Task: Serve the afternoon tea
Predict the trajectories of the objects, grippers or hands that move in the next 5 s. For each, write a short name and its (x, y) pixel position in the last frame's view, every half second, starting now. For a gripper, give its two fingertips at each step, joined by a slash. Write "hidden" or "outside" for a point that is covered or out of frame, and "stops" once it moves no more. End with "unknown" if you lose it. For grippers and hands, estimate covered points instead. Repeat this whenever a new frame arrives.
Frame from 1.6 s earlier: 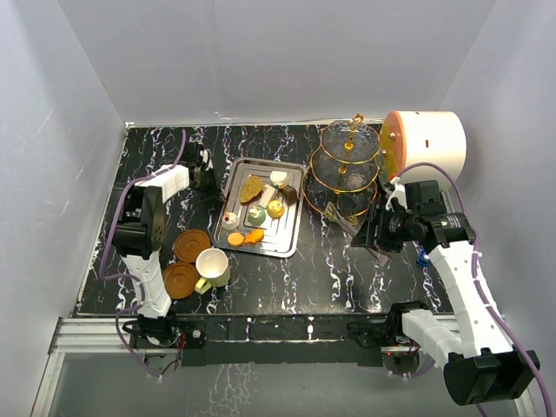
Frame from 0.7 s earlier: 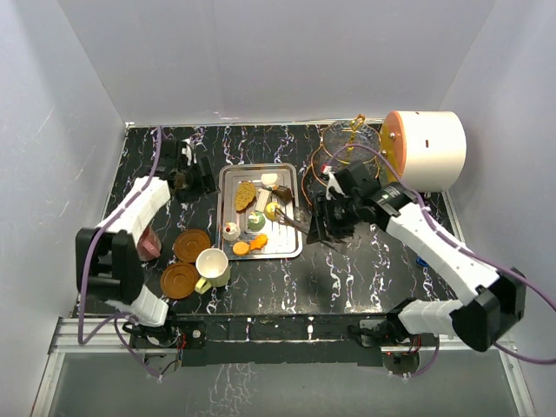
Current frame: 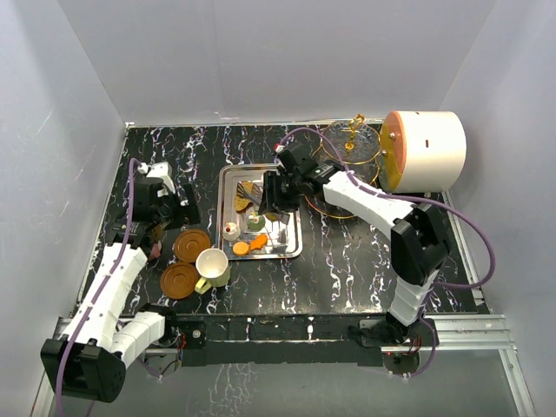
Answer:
metal tongs: (263, 204) (263, 205) (263, 206) (264, 206) (260, 203) (261, 199) (304, 196) (319, 204) (317, 209) (314, 213) (314, 214)
robot's left gripper: (168, 216)/(199, 210) (160, 227)/(192, 219) stops
robot's right gripper: (260, 212)/(272, 213) (260, 213)/(272, 214) (260, 213)/(271, 215) (258, 212)/(267, 213) (256, 211)/(263, 212) (258, 211)/(264, 209) (308, 205)/(315, 202) (327, 214)/(334, 210) (330, 216)/(336, 212) (326, 223)/(332, 219) (317, 226)/(325, 222)

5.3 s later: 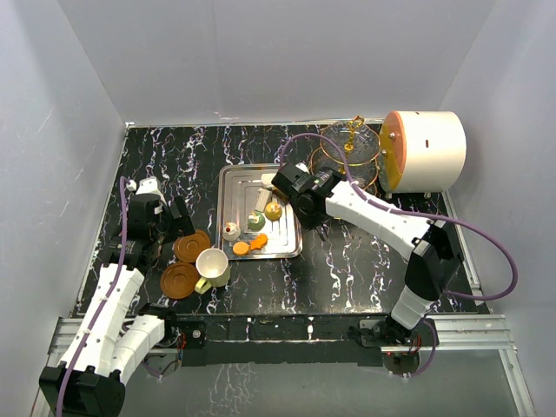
metal tongs: (314, 214) (318, 197) (317, 200) (313, 203) (307, 206) (303, 210) (308, 221) (304, 224) (301, 218) (290, 203) (283, 198)
robot's right gripper: (313, 226)/(322, 221) (316, 215)/(324, 212) (316, 220)/(323, 217) (317, 220)/(324, 217) (309, 218)/(318, 215) (304, 221)/(314, 218) (304, 230)/(314, 228) (302, 238)/(312, 236) (297, 231)/(307, 230) (288, 218)/(299, 217) (277, 211)/(290, 210)

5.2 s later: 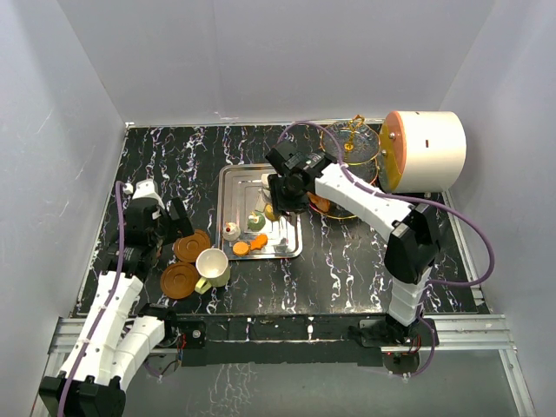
metal tongs: (281, 196) (276, 191) (274, 190) (274, 190) (276, 188) (280, 187) (288, 187) (295, 186) (302, 184) (305, 194) (307, 205)
white roll cake: (270, 181) hidden hidden hidden hidden hidden (283, 173) hidden hidden hidden hidden
robot's right gripper: (277, 215)/(290, 214) (272, 194)/(285, 192) (272, 197)/(288, 196) (274, 205)/(288, 202) (274, 198)/(286, 196) (279, 193)/(290, 192) (287, 194)/(298, 194) (296, 200)/(308, 201) (301, 198)/(312, 198) (303, 200)/(313, 202) (304, 208)/(316, 210)

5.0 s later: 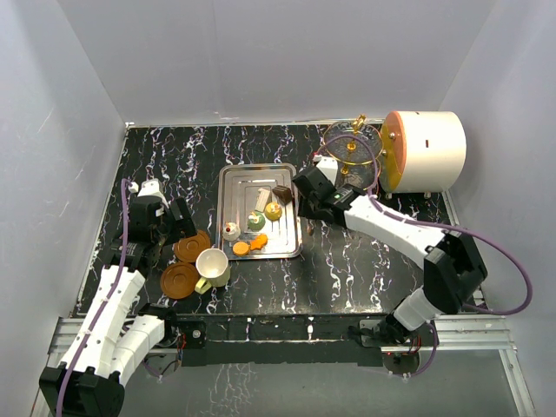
metal tongs: (308, 206) (303, 212) (306, 217) (321, 225) (322, 220) (322, 211) (324, 208) (322, 205) (320, 205) (320, 212) (314, 205)
white roll cake: hidden (298, 187) (303, 197) (317, 193) (321, 187) (327, 176) stops
robot's right gripper: (305, 209)/(317, 210) (300, 220)/(310, 220) (310, 231)/(321, 230) (318, 229)/(329, 230) (317, 221)/(328, 223) (319, 209)/(330, 213) (321, 208)/(332, 212) (316, 203)/(331, 210) (315, 205)/(329, 211) (314, 218)/(327, 222) (309, 212)/(322, 214)

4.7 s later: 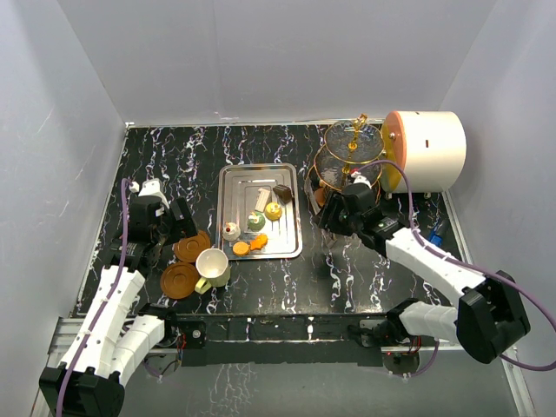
metal tongs: (320, 215) (311, 202) (307, 203) (305, 201) (296, 200) (293, 201) (293, 200) (298, 194) (293, 210) (295, 220) (293, 214)
chocolate cake slice: (282, 194) (282, 194) (282, 194) (282, 194) (282, 194) (280, 193) (277, 193) (279, 185) (274, 189) (271, 193) (271, 194)
robot's right gripper: (315, 219)/(328, 223) (307, 208)/(320, 210) (304, 215)/(317, 216) (304, 211)/(317, 211) (293, 210)/(305, 213) (289, 210)/(299, 212) (289, 210)/(297, 212) (293, 199)/(300, 200) (293, 219)/(299, 217) (295, 228)/(301, 226) (294, 226)/(302, 224)

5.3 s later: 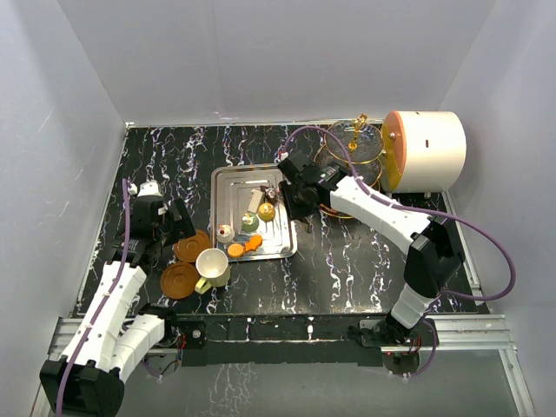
metal tongs: (293, 208) (292, 203) (290, 202) (289, 205) (288, 206) (289, 203) (304, 208) (331, 221) (360, 222) (367, 217) (366, 212)
chocolate cake slice: (271, 194) (271, 194) (271, 194) (272, 194) (273, 194) (276, 191) (291, 193) (318, 201) (350, 203) (357, 202) (355, 200)
robot's right gripper: (291, 218)/(300, 216) (291, 216)/(302, 214) (292, 214)/(305, 212) (290, 214)/(303, 210) (290, 218)/(303, 214) (290, 216)/(300, 213) (299, 213)/(309, 210) (334, 233)/(345, 232) (360, 232)/(371, 233) (362, 230)/(373, 231) (360, 226)/(372, 227)

